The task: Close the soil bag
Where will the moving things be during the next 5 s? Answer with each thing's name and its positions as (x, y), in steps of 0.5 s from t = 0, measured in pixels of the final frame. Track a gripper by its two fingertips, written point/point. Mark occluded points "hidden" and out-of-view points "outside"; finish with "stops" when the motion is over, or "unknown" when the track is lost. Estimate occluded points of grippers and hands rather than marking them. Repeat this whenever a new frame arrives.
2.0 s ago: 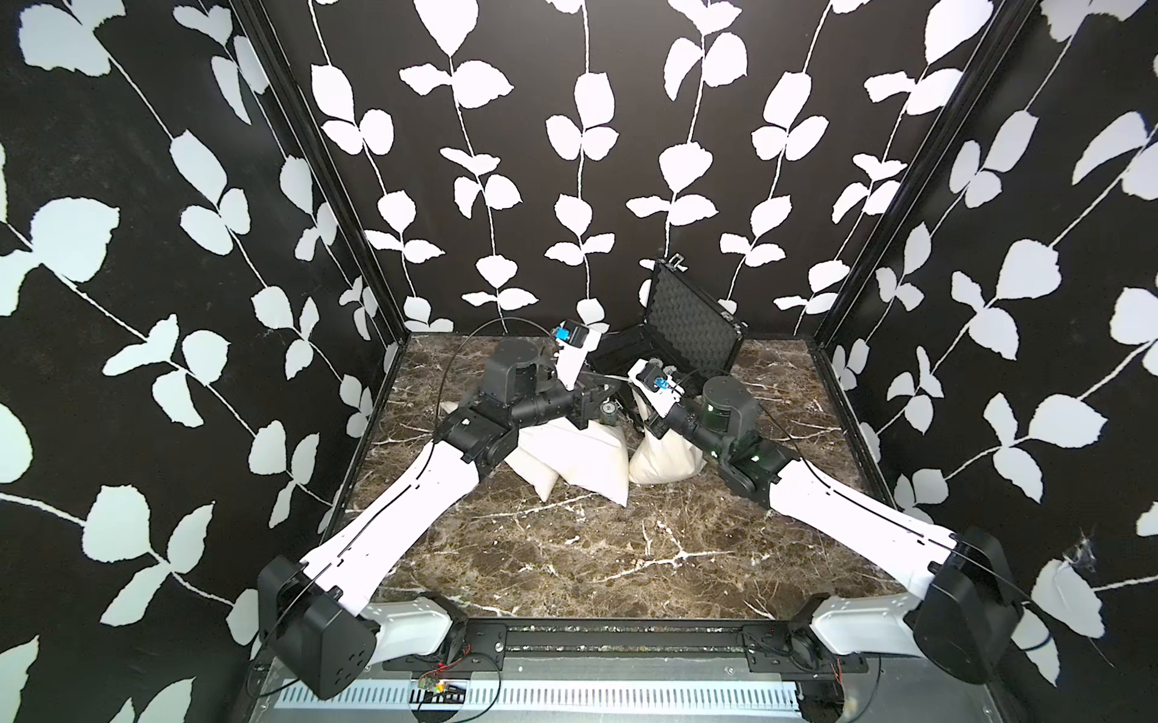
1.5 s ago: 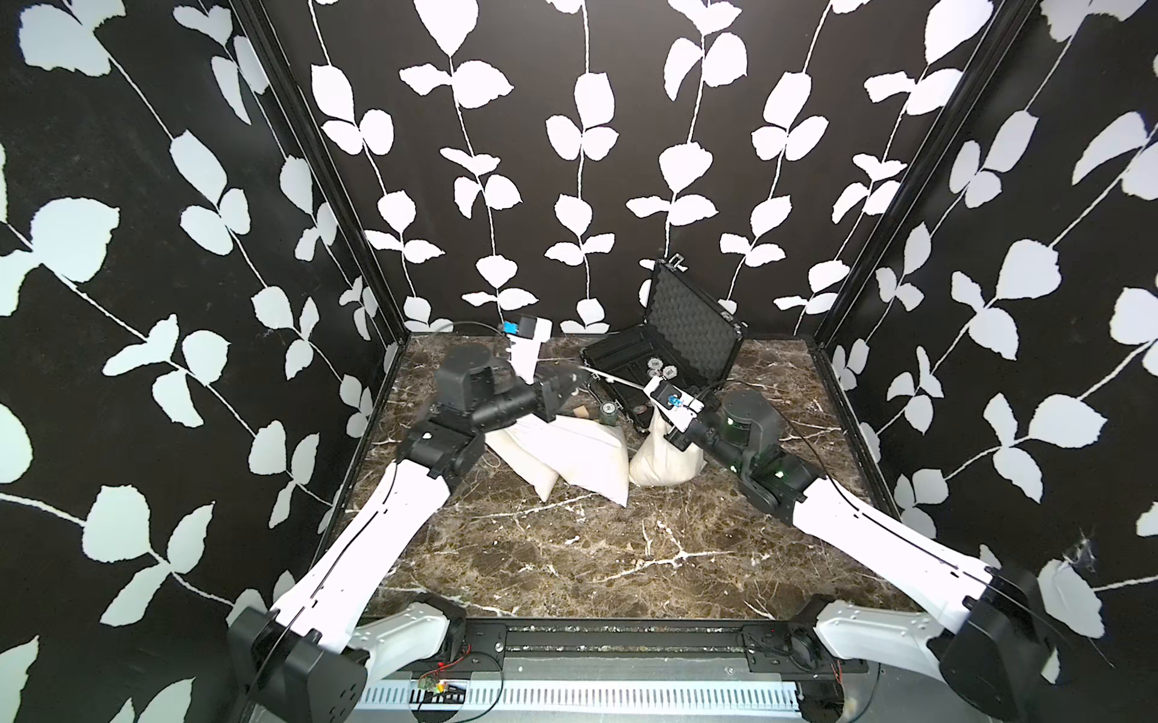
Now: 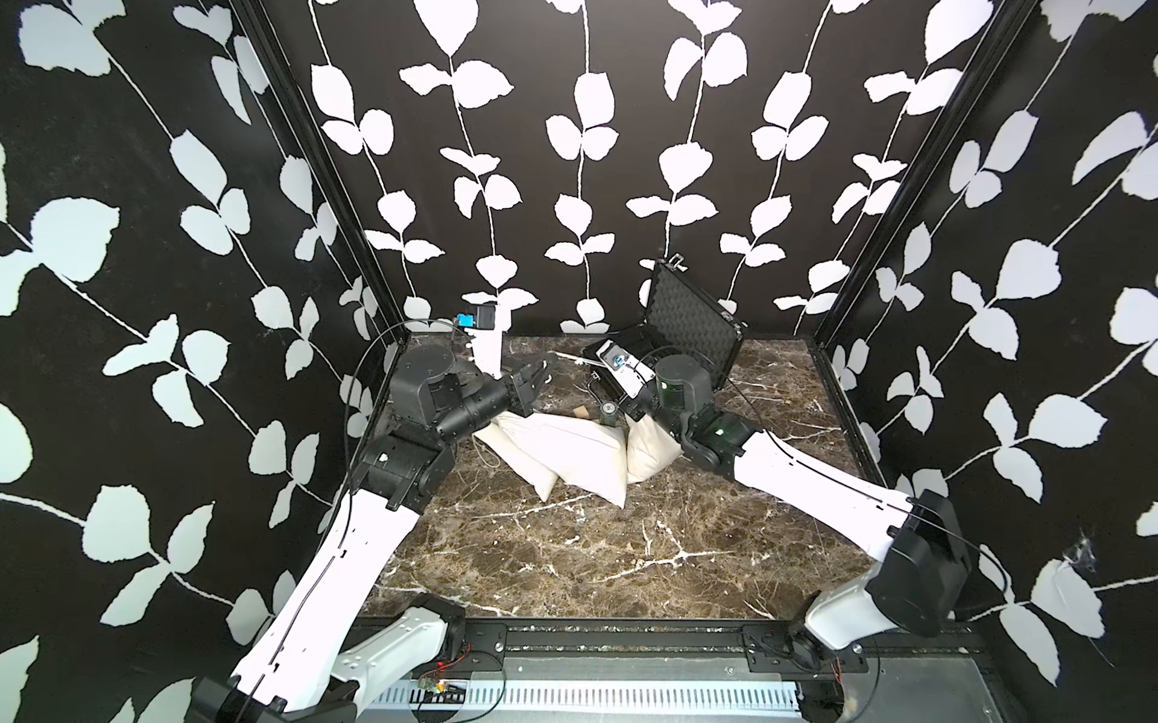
white drawstring cloth bag: (651, 448) (664, 443) (693, 434) (654, 457) (640, 465) (648, 466) (651, 459) (667, 457) (693, 461) (680, 459) (665, 456)
robot's left gripper: (551, 354)/(552, 354) (544, 365)/(544, 365) (525, 357)/(526, 357) (511, 338)/(511, 338) (509, 338)/(510, 338) (508, 364)/(508, 364) (515, 364)/(515, 364) (522, 378)/(522, 378) (452, 329)/(453, 329) (562, 376)/(572, 377) (612, 365)/(633, 384)
robot's right gripper: (617, 365)/(620, 361) (671, 369)/(678, 362) (687, 402)/(688, 401) (603, 412)/(616, 388) (558, 381)/(567, 367) (607, 377)/(608, 376) (644, 376)/(647, 372) (651, 392)/(654, 388) (763, 380)/(764, 379) (688, 390)/(688, 389) (644, 374)/(645, 374)

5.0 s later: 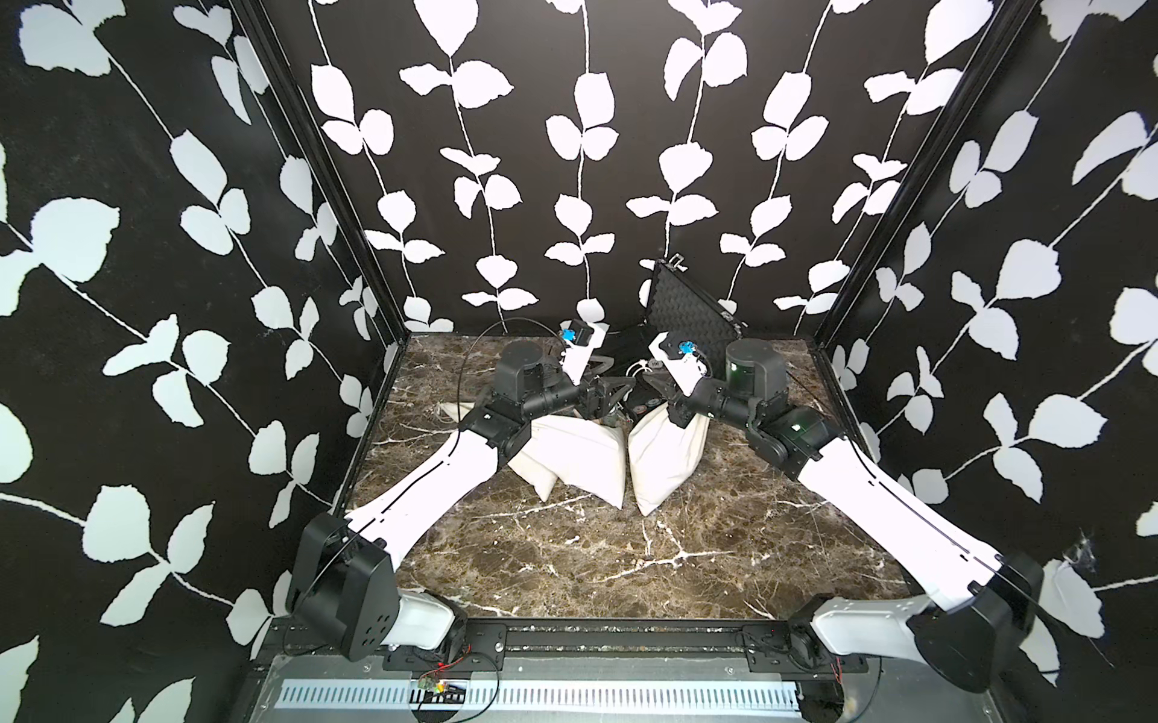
white drawstring cloth bag: (664, 455) (662, 455) (651, 452) (651, 455) (651, 456) (650, 461) (648, 461) (652, 461) (651, 466) (645, 469) (641, 470)
robot's left gripper: (614, 364)/(635, 383) (635, 377)/(635, 378) (605, 353)/(606, 354) (601, 351)/(602, 351) (596, 351)/(596, 352) (582, 353)/(582, 353) (555, 358)/(556, 358) (551, 385)/(551, 385) (541, 375)/(541, 375) (492, 400)/(492, 399) (454, 437)/(466, 428)
robot's right gripper: (643, 375)/(643, 375) (637, 376)/(638, 375) (657, 381)/(672, 364) (626, 388)/(639, 369) (632, 390)/(650, 363) (640, 375)/(644, 371) (643, 362)/(646, 359) (637, 395)/(639, 392) (648, 377)/(649, 374) (645, 417)/(656, 402) (707, 427)/(740, 405)

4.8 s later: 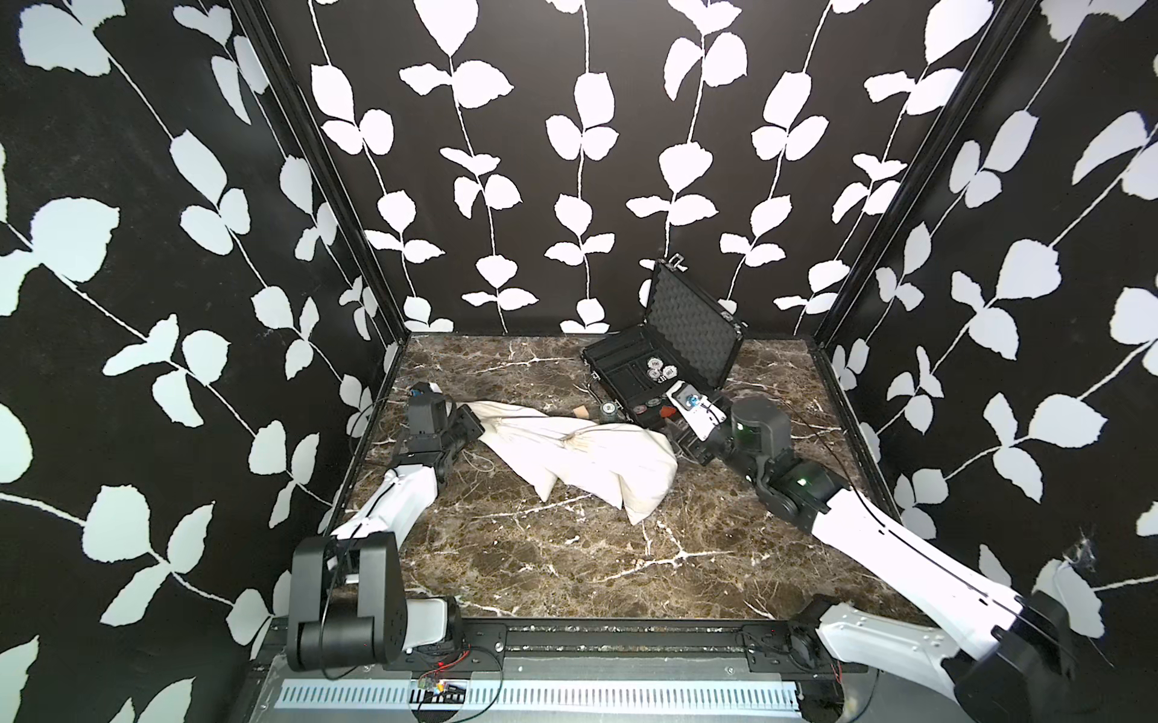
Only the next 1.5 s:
robot's left gripper: (471, 418)/(471, 418) (427, 428)/(468, 413) (441, 439)/(486, 439) (445, 425)/(488, 427)
robot's right gripper: (669, 419)/(693, 393) (754, 453)/(796, 446) (747, 446)/(791, 444) (746, 431)/(790, 429)

